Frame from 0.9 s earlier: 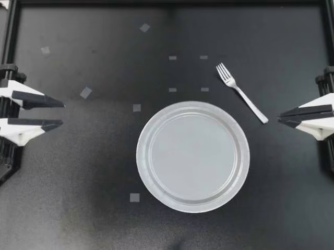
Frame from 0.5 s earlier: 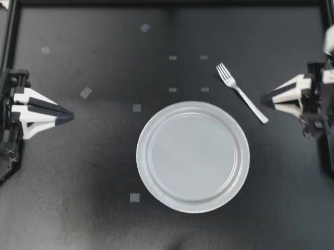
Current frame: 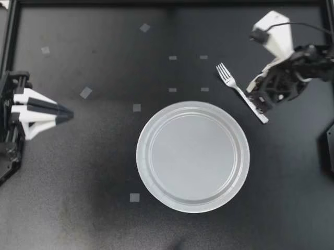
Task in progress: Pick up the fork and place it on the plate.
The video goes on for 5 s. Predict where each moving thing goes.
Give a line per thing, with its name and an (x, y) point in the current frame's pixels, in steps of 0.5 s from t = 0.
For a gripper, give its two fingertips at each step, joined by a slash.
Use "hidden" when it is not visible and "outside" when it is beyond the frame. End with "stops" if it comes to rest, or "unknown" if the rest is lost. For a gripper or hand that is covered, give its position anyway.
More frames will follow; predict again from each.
silver fork: (241, 92) (241, 92) (241, 92) (241, 92) (236, 88) (181, 72) (149, 75) (130, 93) (104, 113) (94, 121) (94, 121)
robot's left gripper: (70, 113)/(70, 115) (76, 147)/(75, 153) (83, 159)/(81, 165) (82, 160)/(80, 165) (80, 160)/(78, 165) (73, 149)/(71, 154) (81, 135)/(80, 141) (99, 115)/(96, 151) (112, 119)/(110, 157) (107, 131)/(106, 144) (106, 137)/(106, 142)
robot's right gripper: (247, 96)/(252, 90) (234, 93)/(243, 86) (239, 93)/(248, 87) (238, 95)/(248, 88) (236, 94)/(243, 90) (198, 63)/(198, 63) (163, 62)/(164, 62) (126, 112)/(126, 112) (99, 121)/(99, 121) stops

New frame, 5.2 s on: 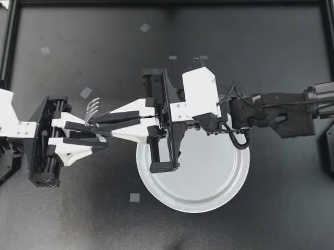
silver fork: (94, 120) (97, 125) (110, 163) (127, 175) (129, 177) (129, 178) stops
robot's left gripper: (106, 137)/(106, 142) (95, 142)/(94, 147) (74, 183)/(74, 186) (99, 188)/(99, 192) (99, 189)/(100, 192) (99, 184)/(103, 202) (107, 179)/(111, 204) (137, 138)/(133, 172) (122, 125)/(119, 160) stops
robot's right gripper: (99, 122)/(99, 121) (122, 129)/(124, 81) (183, 125)/(190, 89) (184, 125)/(191, 89) (184, 125)/(191, 90) (184, 125)/(191, 90) (185, 125)/(191, 89) (198, 132)/(198, 88) (198, 134)/(197, 90) stops

